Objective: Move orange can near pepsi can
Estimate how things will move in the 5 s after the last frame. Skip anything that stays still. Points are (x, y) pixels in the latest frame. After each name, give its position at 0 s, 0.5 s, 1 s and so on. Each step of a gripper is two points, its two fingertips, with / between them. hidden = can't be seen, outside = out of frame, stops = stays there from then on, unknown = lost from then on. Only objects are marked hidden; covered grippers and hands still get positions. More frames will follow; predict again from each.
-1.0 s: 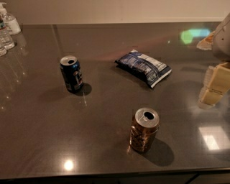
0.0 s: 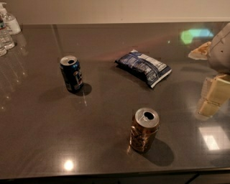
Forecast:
orange soda can: (144, 130) (144, 130) (144, 130) (144, 130) (144, 130) (143, 130) (142, 128) (132, 112) (123, 96) (114, 89) (106, 86)
robot gripper: (189, 56)/(199, 118) (173, 71)/(188, 134) (157, 86)/(177, 150) (143, 92)/(166, 159) (135, 97)/(156, 158) (129, 104)/(147, 151) (128, 112)/(137, 139) (119, 98)/(126, 122) (111, 83)/(115, 104) (103, 75)/(105, 95) (97, 71)/(97, 90)

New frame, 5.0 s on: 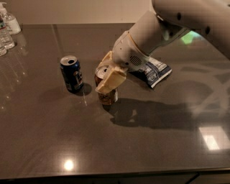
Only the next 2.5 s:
orange soda can: (106, 86) (100, 86) (96, 84) (94, 84) stops
robot gripper: (97, 71)/(97, 90) (91, 71)/(90, 89) (87, 70)/(86, 88) (85, 70)/(84, 87) (84, 70)/(82, 87) (84, 69)/(82, 88)

